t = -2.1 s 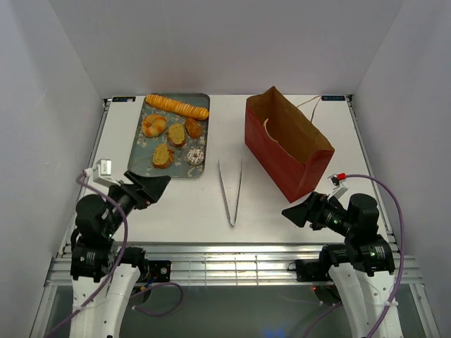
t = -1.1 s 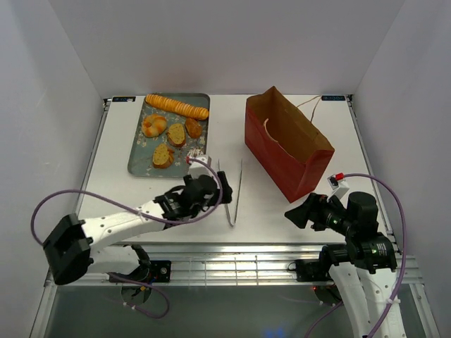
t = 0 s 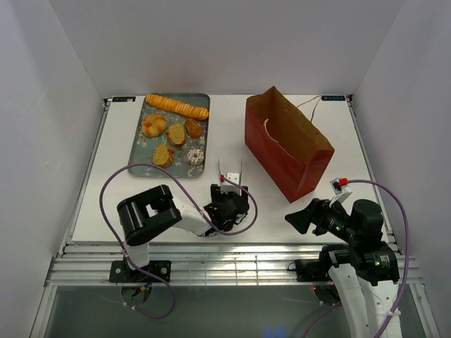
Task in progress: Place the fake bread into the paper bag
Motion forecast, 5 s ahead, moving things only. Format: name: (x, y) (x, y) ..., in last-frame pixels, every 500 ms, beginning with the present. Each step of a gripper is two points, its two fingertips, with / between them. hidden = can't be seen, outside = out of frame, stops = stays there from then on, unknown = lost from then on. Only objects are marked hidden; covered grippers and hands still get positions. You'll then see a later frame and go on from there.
metal tongs: (230, 193) (233, 187) (226, 168) (207, 146) (198, 153) (192, 155) (180, 170) (178, 179) (180, 178) (181, 173) (178, 165)
white iced donut: (195, 156) (195, 156) (195, 156) (195, 156) (195, 156) (195, 156) (195, 156) (195, 156) (195, 156) (196, 156) (194, 145)
robot's left gripper: (223, 192)/(242, 193) (230, 189)/(233, 190) (237, 166)/(240, 166) (205, 145)/(207, 144) (196, 158)/(201, 153) (193, 160)/(196, 155) (181, 174)/(182, 166) (177, 185)/(179, 176) (179, 185)/(181, 175) (181, 180)/(182, 170) (181, 176)/(182, 171)
robot's right gripper: (286, 216)/(301, 214) (289, 210)/(306, 209) (305, 177)/(325, 177) (314, 115)/(340, 116) (313, 126)/(339, 125) (298, 123)/(323, 118) (297, 121)/(315, 117) (296, 120)/(312, 117) (297, 121)/(309, 119) (298, 119)/(309, 117) (299, 120)/(301, 120)

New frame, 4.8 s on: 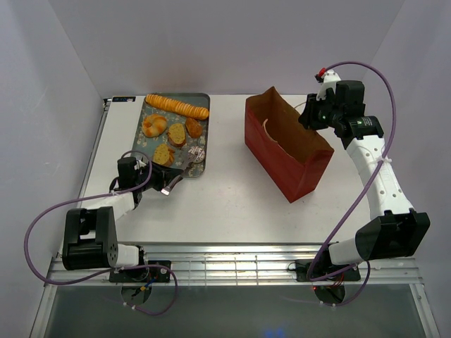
metal tongs: (181, 172) (174, 156) (182, 132) (221, 132) (237, 139) (233, 129) (190, 131) (167, 151) (167, 167) (161, 176) (162, 181)
white iced donut: (197, 154) (191, 131) (206, 98) (255, 98) (278, 112) hidden hidden hidden hidden hidden hidden
robot's left gripper: (181, 177)/(182, 171) (178, 165)/(178, 161) (175, 135)/(176, 131) (232, 137)/(234, 135) (238, 145)/(243, 140) (237, 144)/(242, 140) (170, 117)/(175, 111) (168, 160)/(170, 153) (174, 172)/(174, 165) (162, 179)/(163, 171) (166, 186)/(165, 176)
robot's right gripper: (300, 119)/(304, 118) (299, 121)/(299, 121) (300, 121)/(300, 121) (301, 120)/(301, 120) (302, 120)/(302, 120) (302, 121)/(302, 121) (303, 121)/(303, 121) (301, 125)/(301, 125) (301, 125)/(301, 125) (299, 127)/(299, 127) (297, 126)/(297, 126)

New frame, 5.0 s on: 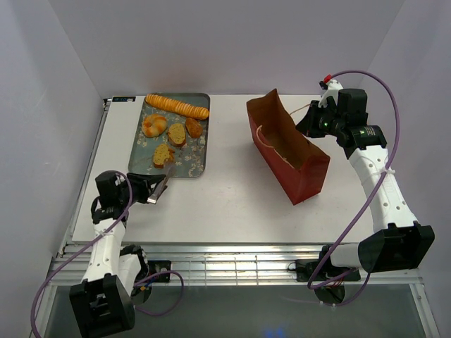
metal tongs: (162, 181) (144, 175) (148, 180) (149, 181) (150, 180) (148, 178) (147, 170) (156, 143) (190, 137) (224, 142) (232, 146)
bread slice: (163, 156) (163, 156) (163, 156) (164, 154) (165, 152) (166, 150) (166, 142) (183, 106) (233, 99) (275, 109) (282, 115)
robot's left gripper: (165, 185)/(164, 175) (147, 180)/(146, 169) (150, 185)/(149, 173) (152, 186)/(152, 174) (154, 185)/(153, 174) (152, 177)/(152, 172) (147, 170)/(147, 167) (151, 144)/(152, 142) (194, 136)/(195, 134) (236, 148)/(237, 146) (236, 151)/(237, 149)

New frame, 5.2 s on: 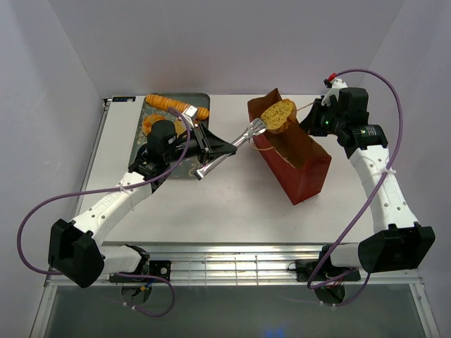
metal tongs: (232, 148) (232, 145) (208, 139) (169, 136) (161, 157) (158, 164) (154, 163) (151, 159) (157, 154) (159, 149) (182, 136)
bread slice: (278, 116) (283, 143) hidden hidden hidden hidden hidden hidden hidden hidden hidden
bread slice: (179, 132) (179, 132) (179, 132) (179, 132) (179, 132) (179, 132) (179, 132) (179, 132) (179, 132) (179, 128) (209, 112)
robot's left gripper: (236, 150)/(237, 148) (234, 151)/(237, 145) (212, 123)/(215, 119) (171, 142)/(173, 136) (166, 166)/(166, 157) (161, 171)/(161, 161) (156, 164)/(155, 154) (156, 162)/(155, 152) (163, 158)/(162, 149) (164, 154)/(164, 150) (174, 133)/(174, 130)

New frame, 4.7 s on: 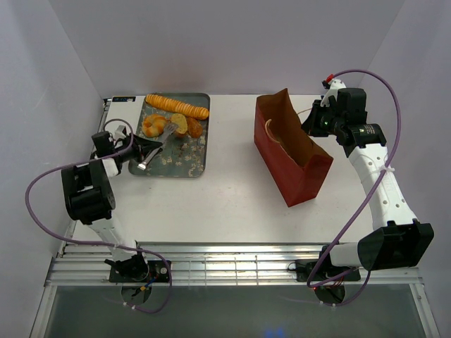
metal tongs: (158, 146) (202, 127) (235, 114) (244, 122) (247, 126) (247, 127) (203, 117) (157, 125) (148, 148) (145, 157) (142, 161)
bread slice: (178, 125) (234, 102) (276, 83) (281, 96) (283, 105) (280, 132) (277, 145) stops
robot's left gripper: (162, 148)/(162, 144) (202, 130)/(203, 128) (236, 119)/(238, 118) (250, 130)/(252, 128) (249, 131)/(254, 128) (248, 133)/(253, 129) (218, 116)/(222, 111) (160, 130)/(161, 124) (153, 154)/(150, 145) (149, 161)/(145, 151) (147, 161)/(142, 151)

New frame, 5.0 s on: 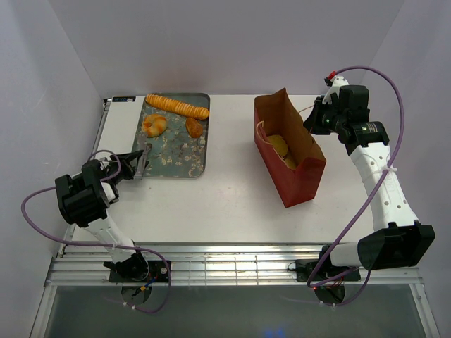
metal tongs: (142, 161) (142, 151) (143, 147) (142, 139) (190, 132) (231, 132) (241, 137) (216, 126) (193, 130) (183, 149) (183, 159)
ring-shaped bread roll: (154, 125) (155, 125) (156, 122) (156, 111) (223, 98) (277, 94) (288, 138) (287, 157) stops
robot's left gripper: (147, 161)/(142, 150) (147, 154)/(143, 144) (148, 146)/(147, 144) (146, 139)/(146, 137) (190, 122)/(190, 120) (236, 139)/(236, 138) (244, 146)/(245, 141) (232, 137)/(233, 133) (192, 129)/(191, 124) (185, 156)/(185, 148) (187, 164)/(186, 155)

